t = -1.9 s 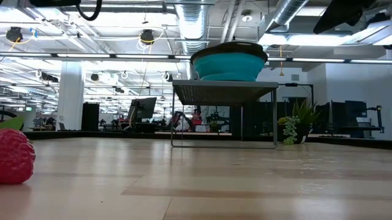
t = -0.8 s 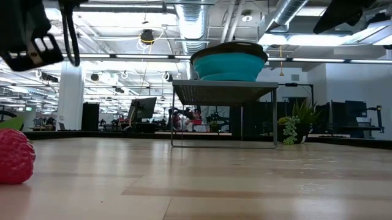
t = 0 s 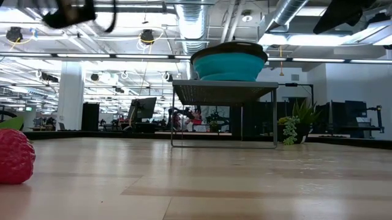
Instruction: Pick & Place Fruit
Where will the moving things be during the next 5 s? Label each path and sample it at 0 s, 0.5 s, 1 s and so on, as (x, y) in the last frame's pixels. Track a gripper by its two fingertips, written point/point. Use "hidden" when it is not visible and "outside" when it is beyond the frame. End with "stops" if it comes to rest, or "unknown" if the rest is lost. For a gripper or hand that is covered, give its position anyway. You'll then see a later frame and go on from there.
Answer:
robot's left gripper: outside (20, 68)/(19, 68) (62, 84)/(51, 76) (80, 95)/(11, 61) (69, 120)/outside (67, 127)/outside (75, 120)/outside (78, 117)/(3, 85) (77, 117)/outside (56, 137)/outside (71, 132)/outside

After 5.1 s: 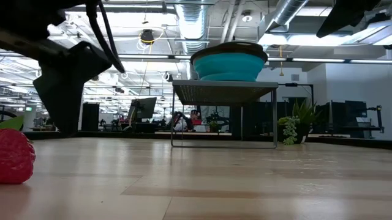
red toy raspberry: (8, 154) (9, 154) (13, 153) (19, 148) (49, 132) (158, 43) (194, 2) (205, 23) (211, 40) (211, 45) hidden
robot's left gripper: (70, 134)/outside (64, 156)/outside (50, 157)/outside (44, 157)/outside (76, 142)/(42, 142) (169, 49)/(161, 39) (197, 5)/outside (207, 14)/(212, 8) (213, 48)/(218, 44) (209, 50)/(220, 42) (202, 6)/outside
robot's right gripper: (318, 37)/(318, 37) (318, 37)/(318, 37) (318, 37)/(318, 37) (318, 37)/(318, 37) (318, 37)/(318, 37) (318, 37)/(318, 37) (318, 37)/(318, 37) (310, 32)/(310, 32) (303, 32)/(303, 32) (297, 36)/(297, 36) (295, 35)/(295, 35)

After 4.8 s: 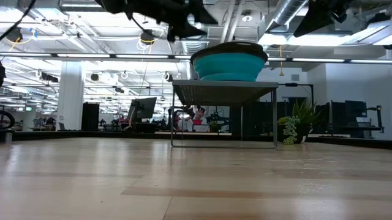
robot's left gripper: (208, 34)/(218, 24) outside outside outside outside outside outside (31, 41)/(30, 41) (53, 57)/(32, 52) (51, 82)/outside outside
robot's right gripper: (295, 36)/(295, 36) (296, 34)/(296, 34) (298, 31)/(298, 31) (300, 32)/(300, 32) (303, 34)/(303, 34) (308, 37)/(308, 37) (308, 38)/(308, 38) (309, 39)/(309, 39) stops

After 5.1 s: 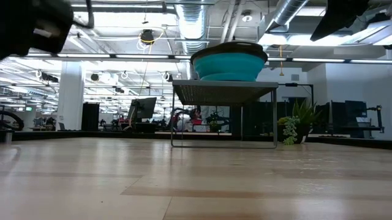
robot's left gripper: outside outside outside outside outside outside outside outside (12, 154)/outside (126, 57)/(84, 44) (184, 16)/(178, 2)

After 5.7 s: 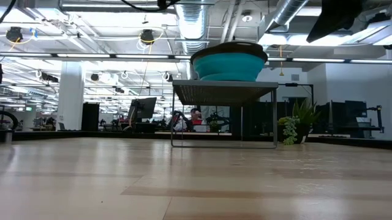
robot's left gripper: outside (229, 23)/(239, 17) (232, 38)/(244, 33) (228, 21)/(241, 12) outside outside outside outside outside outside outside

